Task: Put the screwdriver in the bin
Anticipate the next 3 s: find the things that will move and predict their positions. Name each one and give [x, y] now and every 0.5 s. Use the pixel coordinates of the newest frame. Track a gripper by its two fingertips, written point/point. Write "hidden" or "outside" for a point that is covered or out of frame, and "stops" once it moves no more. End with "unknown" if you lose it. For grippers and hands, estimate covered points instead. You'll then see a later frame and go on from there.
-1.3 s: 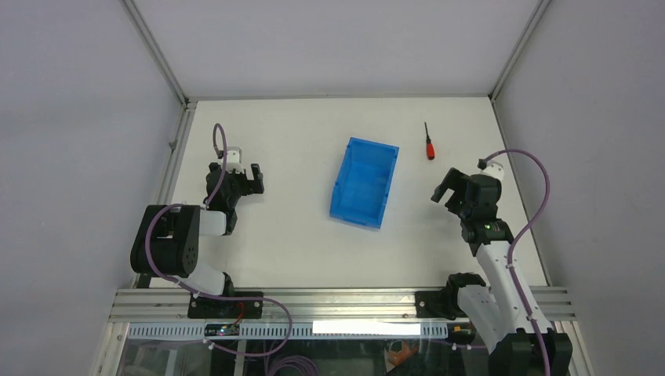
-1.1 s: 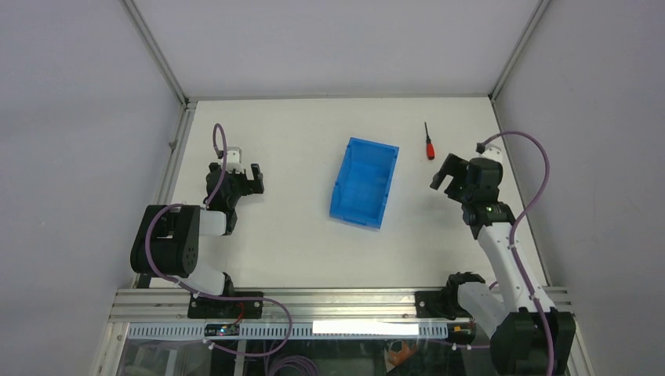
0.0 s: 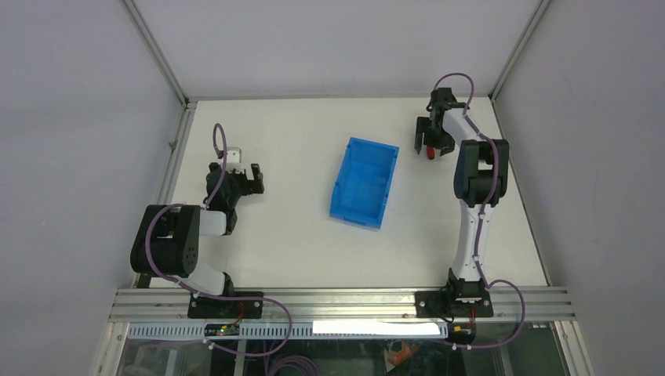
red-handled screwdriver: [429, 143] [435, 135] [418, 126] hidden [366, 187] [355, 192] [350, 193]
robot's right gripper: [421, 152]/[440, 154] [432, 149]/[435, 149] [423, 133]/[428, 133] [373, 159]/[377, 158] [366, 197]/[370, 196] [353, 183]/[370, 181] [374, 148]/[407, 147]

